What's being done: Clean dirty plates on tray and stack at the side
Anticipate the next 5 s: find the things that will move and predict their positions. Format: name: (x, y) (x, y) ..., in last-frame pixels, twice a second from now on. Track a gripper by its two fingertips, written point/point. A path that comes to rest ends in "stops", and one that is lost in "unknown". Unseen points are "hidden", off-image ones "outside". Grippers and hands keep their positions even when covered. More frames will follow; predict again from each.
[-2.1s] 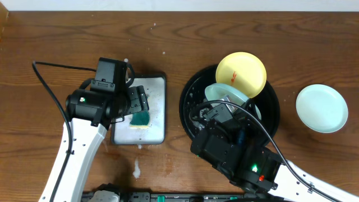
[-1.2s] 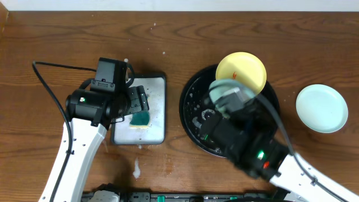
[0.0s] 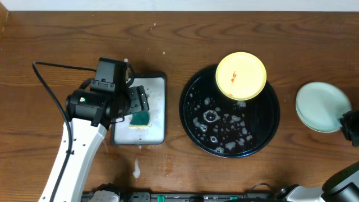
yellow plate: (241, 76) (241, 76) (241, 76) (237, 93) (233, 109) (230, 114) stops
green and yellow sponge: (140, 113) (140, 113) (140, 113) (140, 113) (140, 113) (140, 113) (140, 113) (140, 115) (140, 112) (171, 98) (216, 104)
robot's left gripper: (119, 105)/(144, 99) (119, 105)/(144, 99) (119, 105)/(144, 99) (119, 105)/(144, 99) (119, 105)/(144, 99) (119, 106)/(143, 100) (130, 112)/(144, 108) (141, 115)/(142, 115) (134, 108)/(135, 108) (165, 89)/(167, 89) (218, 106)/(219, 106)
robot's right gripper: (341, 118)/(344, 126) (288, 69)/(300, 75) (258, 77)/(277, 78) (262, 93)/(262, 93) (259, 121)/(259, 121) (248, 107)/(257, 110) (252, 109)/(263, 110) (253, 111)/(263, 112) (258, 112)/(267, 113) (250, 114)/(259, 115) (250, 111)/(250, 111)

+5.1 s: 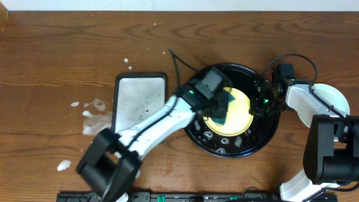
green and yellow sponge: (221, 107) (222, 115) (220, 110) (230, 111) (218, 114) (225, 110) (224, 105) (207, 101) (191, 96) (173, 96) (153, 105)
robot's left gripper: (221, 109)/(223, 109) (221, 118)/(222, 118) (206, 110)/(208, 110) (239, 120)/(240, 120) (209, 116)/(210, 116) (210, 102)/(211, 103) (233, 114)/(234, 114) (207, 114)/(208, 114) (196, 105)/(197, 105) (154, 85)/(156, 85) (135, 106)/(138, 106)
robot's right gripper: (250, 112)/(250, 112) (250, 115)/(250, 115) (246, 117)/(246, 117) (247, 117)/(247, 117) (247, 117)/(247, 117) (246, 118)/(246, 118) (246, 118)/(246, 118) (246, 118)/(246, 118) (245, 117)/(245, 117) (250, 115)/(250, 115) (260, 104)/(260, 104)

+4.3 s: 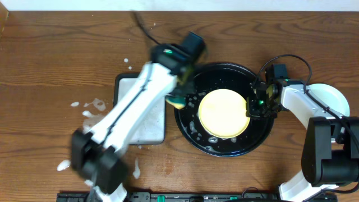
yellow plate: (224, 113) (227, 111) (231, 109) (229, 105) (230, 101) (231, 100) (234, 99) (236, 98) (236, 98) (240, 101) (280, 96)
green and yellow sponge: (179, 93) (160, 102) (140, 112) stops
robot's left gripper: (174, 90)/(176, 90) (139, 100)/(141, 100) (128, 102)/(140, 100) (123, 104)/(142, 100) (118, 105)/(143, 101) stops
robot's right gripper: (248, 115)/(248, 115) (258, 105)/(258, 105) (257, 102)/(257, 102) (249, 101)/(249, 101) (249, 99)/(249, 99) (249, 98)/(249, 98) (251, 98)/(251, 98) (252, 97)/(252, 97) (252, 97)/(252, 97) (257, 96)/(257, 96) (306, 91)/(306, 91)

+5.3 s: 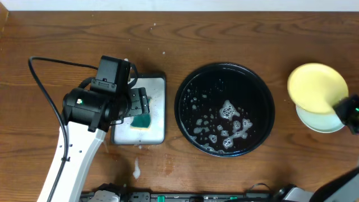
yellow plate: (317, 89) (322, 108) stops
robot's left gripper: (118, 106)/(143, 101) (118, 106)/(143, 101) (118, 106)/(143, 101) (118, 106)/(143, 101) (118, 106)/(143, 101) (118, 106)/(143, 101) (118, 106)/(143, 101) (107, 96)/(134, 90) (100, 99)/(127, 101) (111, 109)/(136, 114) (115, 113)/(138, 117)
robot's right gripper: (340, 108)/(340, 108) (333, 91)/(339, 105) (237, 113)/(259, 96) (248, 126)/(280, 105) (268, 122)/(303, 115) (259, 114)/(292, 108) (256, 118)/(287, 112) stops

